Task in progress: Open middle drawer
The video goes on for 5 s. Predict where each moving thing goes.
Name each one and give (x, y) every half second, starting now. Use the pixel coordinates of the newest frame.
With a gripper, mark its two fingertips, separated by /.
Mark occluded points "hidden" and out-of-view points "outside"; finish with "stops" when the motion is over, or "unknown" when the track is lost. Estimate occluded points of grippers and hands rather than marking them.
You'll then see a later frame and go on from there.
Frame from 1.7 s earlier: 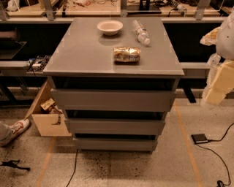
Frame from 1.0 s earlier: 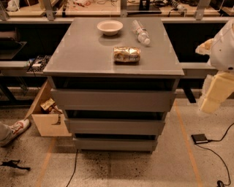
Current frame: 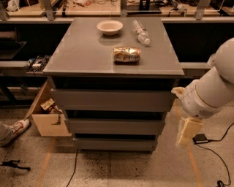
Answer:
robot gripper: (171, 91)/(180, 146) (165, 97)/(173, 151) (160, 103)/(169, 153) (156, 110)/(165, 154) (154, 114)/(163, 156) (150, 118)/(158, 157) (145, 121)/(152, 159) (142, 121)/(148, 159) (139, 119)/(144, 156) (137, 117)/(140, 152) (135, 116)/(137, 150)

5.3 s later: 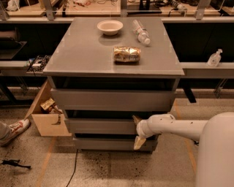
gray drawer: (114, 125) (114, 126) (114, 131) (114, 134) (114, 134) (114, 134) (114, 135) (114, 136) (114, 138) (114, 140) (114, 142)
robot gripper: (133, 116)/(135, 149) (133, 119)/(134, 146) (135, 129)/(136, 146) (137, 137)/(138, 147) (137, 136)/(138, 147) (137, 136)/(138, 146) (138, 138)/(138, 148) (141, 142)/(141, 151) (144, 145)/(143, 154) (145, 149)/(145, 159) (147, 153)/(146, 164)

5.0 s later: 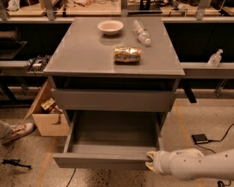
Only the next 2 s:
robot gripper: (147, 153)/(146, 164) (147, 156)/(145, 166) (146, 158)/(144, 168) (149, 138)/(147, 165) (161, 118)/(159, 159)

